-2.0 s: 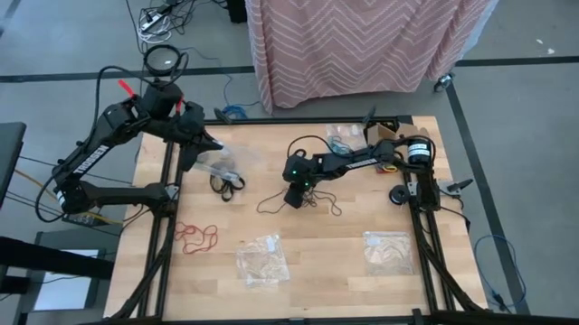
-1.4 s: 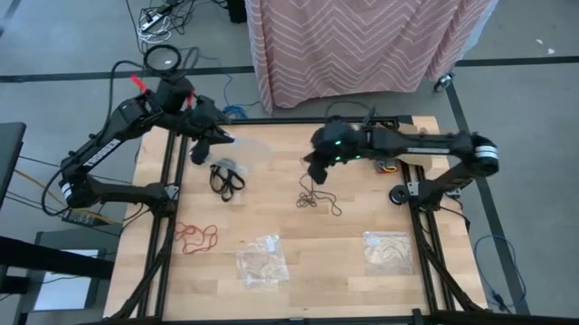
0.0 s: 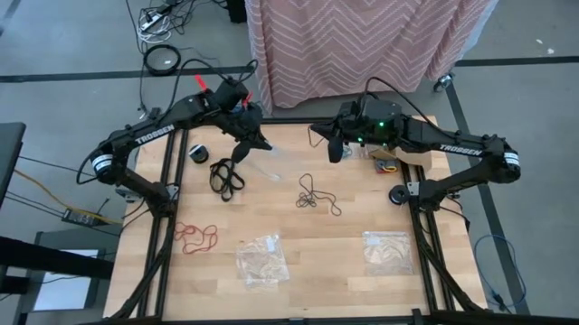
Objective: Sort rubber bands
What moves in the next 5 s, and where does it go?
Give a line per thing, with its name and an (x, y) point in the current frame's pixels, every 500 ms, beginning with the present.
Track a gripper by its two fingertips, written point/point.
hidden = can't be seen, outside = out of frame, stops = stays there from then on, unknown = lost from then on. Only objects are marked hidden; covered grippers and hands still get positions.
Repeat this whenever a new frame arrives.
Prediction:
clear plastic zip bag: (275, 162) (278, 162) (282, 162) (285, 161) (290, 156) (294, 152) (294, 151) (289, 152) (276, 149) stops
thin brown rubber band: (315, 136) (310, 138) (305, 140) (308, 140) (307, 143) (306, 146) (303, 153) (294, 159) (279, 156) stops
robot's left gripper: (271, 149)/(271, 149) (275, 145)/(275, 145) (282, 149)/(282, 149) (285, 147)/(285, 147) (286, 142)/(286, 142) (292, 134)/(292, 134) (292, 135)/(292, 135) (286, 139)/(286, 139) (269, 140)/(269, 140) (265, 132)/(265, 132) (265, 131)/(265, 131)
robot's right gripper: (312, 127)/(312, 127) (312, 122)/(312, 122) (312, 121)/(312, 121) (312, 124)/(312, 124) (311, 126)/(311, 126) (314, 137)/(314, 137) (311, 142)/(311, 142) (310, 145)/(312, 139) (321, 163)/(324, 157) (312, 188)/(315, 184) (314, 196)/(317, 192)

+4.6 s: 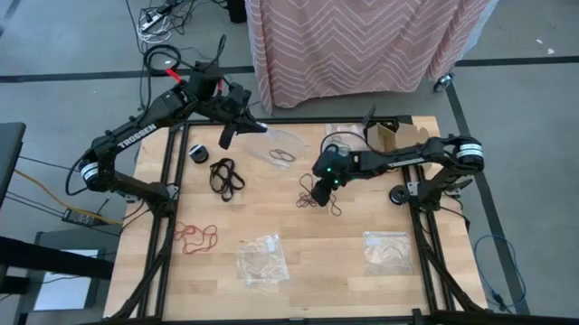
clear plastic zip bag: (276, 148) (274, 149) (273, 151) (274, 156) (279, 160) (282, 161) (284, 160) (286, 158) (288, 156) stops
thin brown rubber band: (281, 155) (279, 156) (276, 158) (277, 165) (284, 168) (288, 168) (290, 167) (293, 166) stops
thin brown rubber band: (328, 201) (328, 201) (330, 182) (334, 138) (317, 134) (298, 135) (304, 139) (307, 139) (308, 144) (308, 148) (299, 153)
robot's left gripper: (266, 131)/(266, 131) (265, 131)/(265, 131) (264, 133)/(264, 133) (267, 144)/(267, 144) (276, 144)/(276, 144) (275, 146)/(275, 146) (275, 144)/(275, 144) (277, 143)/(277, 143) (278, 140)/(278, 140) stops
robot's right gripper: (312, 192)/(315, 188) (315, 194)/(317, 192) (317, 172)/(317, 172) (338, 120)/(338, 120) (312, 118)/(312, 118) (303, 119)/(303, 119) (303, 120)/(303, 120) (303, 120)/(303, 120) (305, 126)/(305, 126) (305, 139)/(305, 139) (302, 144)/(305, 137)

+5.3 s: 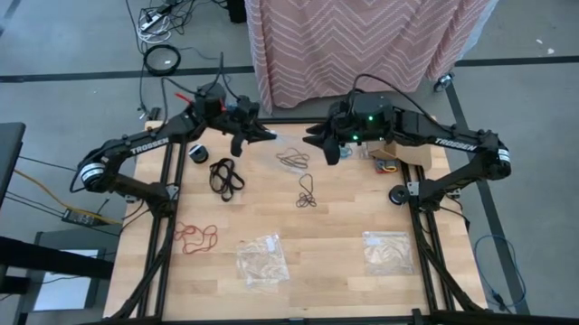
clear plastic zip bag: (286, 153) (267, 144) (257, 142) (256, 145) (257, 145) (257, 144) (260, 145) (269, 154) (274, 157) stops
thin brown rubber band: (294, 162) (270, 152) (259, 150) (259, 154) (259, 153) (259, 152) (261, 153) (273, 164) (279, 168) stops
thin brown rubber band: (292, 156) (268, 148) (255, 145) (255, 149) (255, 149) (255, 147) (258, 148) (270, 159) (276, 163) stops
thin brown rubber band: (307, 200) (307, 200) (307, 200) (307, 200) (306, 196) (304, 190) (302, 180) (298, 152) (296, 140) stops
robot's left gripper: (275, 136)/(275, 136) (256, 130)/(256, 130) (243, 129)/(243, 129) (244, 132)/(244, 132) (244, 132)/(244, 132) (244, 131)/(244, 131) (245, 129)/(245, 129) (261, 141)/(261, 141) (269, 149)/(269, 149) stops
robot's right gripper: (304, 140)/(307, 133) (308, 165)/(311, 158) (308, 191)/(311, 187) (310, 199)/(313, 194) (310, 202)/(313, 199) (308, 198)/(309, 198) (308, 162)/(308, 162) (309, 122)/(309, 122) (298, 125)/(298, 125) stops

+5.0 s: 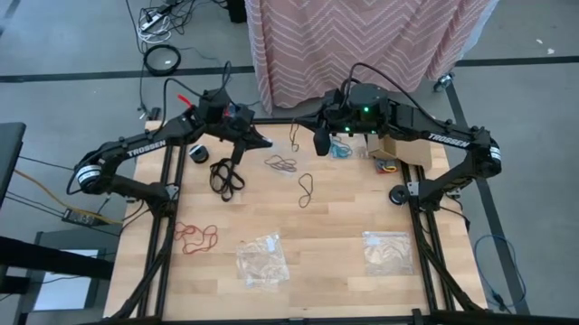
clear plastic zip bag: (278, 157) (285, 152) (287, 150) (286, 151) (283, 149) (269, 142) (266, 141) (266, 141) (265, 142) (263, 144) (261, 146)
thin brown rubber band: (282, 166) (290, 161) (292, 159) (291, 160) (289, 160) (272, 151) (268, 150) (268, 149) (267, 150) (264, 153) (262, 156)
thin brown rubber band: (280, 162) (287, 156) (289, 154) (288, 156) (285, 156) (268, 148) (265, 146) (264, 145) (263, 146) (261, 149) (259, 152)
thin brown rubber band: (294, 136) (296, 139) (294, 144) (292, 152) (289, 153) (274, 146) (271, 144) (271, 144) (270, 144) (267, 148) (265, 151)
robot's left gripper: (272, 145)/(272, 145) (276, 140)/(276, 140) (276, 138)/(276, 138) (276, 139)/(276, 139) (273, 136)/(273, 136) (255, 126)/(255, 126) (253, 127)/(253, 127) (253, 127)/(253, 127) (254, 128)/(254, 128) (252, 131)/(252, 131) (251, 135)/(251, 135)
robot's right gripper: (297, 120)/(297, 120) (300, 126)/(300, 126) (304, 140)/(304, 140) (300, 146)/(301, 145) (299, 151)/(301, 143) (312, 171)/(316, 166) (310, 181)/(314, 177) (315, 183)/(315, 183) (318, 156)/(318, 156) (316, 172)/(316, 172) (311, 187)/(316, 184)

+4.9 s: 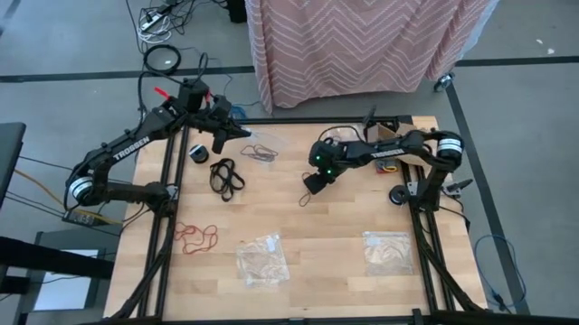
clear plastic zip bag: (261, 146) (261, 146) (261, 145) (261, 145) (266, 151) (274, 154) (282, 152) (289, 151) (289, 150) (293, 147) (295, 144)
thin brown rubber band: (262, 156) (261, 155) (261, 154) (261, 154) (265, 160) (274, 163) (283, 162) (292, 162) (291, 161) (296, 158) (298, 154)
thin brown rubber band: (259, 152) (258, 151) (258, 150) (257, 151) (263, 156) (271, 159) (280, 158) (289, 157) (289, 156) (292, 154) (294, 151)
thin brown rubber band: (265, 151) (264, 149) (264, 148) (264, 149) (269, 155) (278, 158) (286, 157) (295, 156) (295, 155) (299, 153) (300, 149)
thin brown rubber band: (306, 190) (306, 190) (307, 186) (308, 165) (308, 134) (307, 125) (306, 129) (305, 133) (305, 131) stops
robot's left gripper: (251, 135)/(251, 135) (250, 134)/(250, 134) (250, 133)/(250, 133) (250, 134)/(250, 134) (256, 140)/(256, 140) (269, 143)/(269, 143) (277, 147)/(277, 147) (281, 140)/(281, 140) (281, 140)/(281, 140) (283, 136)/(283, 136) (284, 133)/(284, 133)
robot's right gripper: (313, 186)/(316, 184) (306, 185)/(314, 182) (313, 181)/(313, 181) (313, 156)/(313, 156) (315, 123)/(315, 123) (315, 114)/(315, 114) stops

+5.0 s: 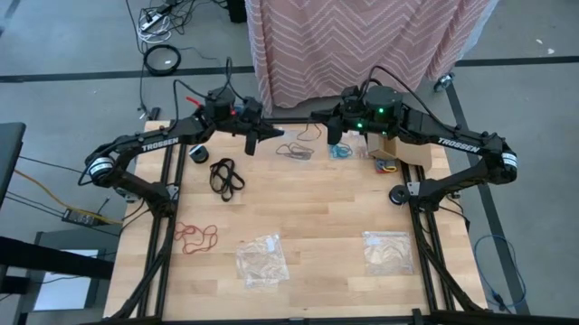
thin brown rubber band: (298, 154) (302, 147) (299, 155) (298, 154) (297, 156) (298, 160) (295, 153) (294, 166) (296, 161) (297, 163) (293, 160)
thin brown rubber band: (294, 151) (299, 144) (296, 152) (295, 151) (293, 152) (294, 156) (292, 150) (291, 162) (292, 158) (293, 160) (289, 156)
thin brown rubber band: (300, 149) (305, 142) (302, 150) (301, 149) (299, 152) (299, 156) (297, 150) (297, 162) (298, 158) (299, 161) (295, 157)
thin brown rubber band: (309, 131) (310, 129) (305, 135) (301, 139) (300, 145) (300, 152) (298, 148) (296, 161) (296, 158) (297, 161) (293, 157)
robot's right gripper: (312, 114)/(312, 114) (310, 122)/(310, 122) (302, 122)/(302, 122) (310, 134)/(310, 134) (308, 133)/(309, 131) (299, 140)/(302, 128) (289, 144)/(292, 135) (288, 142)/(290, 133) (287, 140)/(290, 131) (284, 134)/(286, 126) (288, 140)/(289, 134)

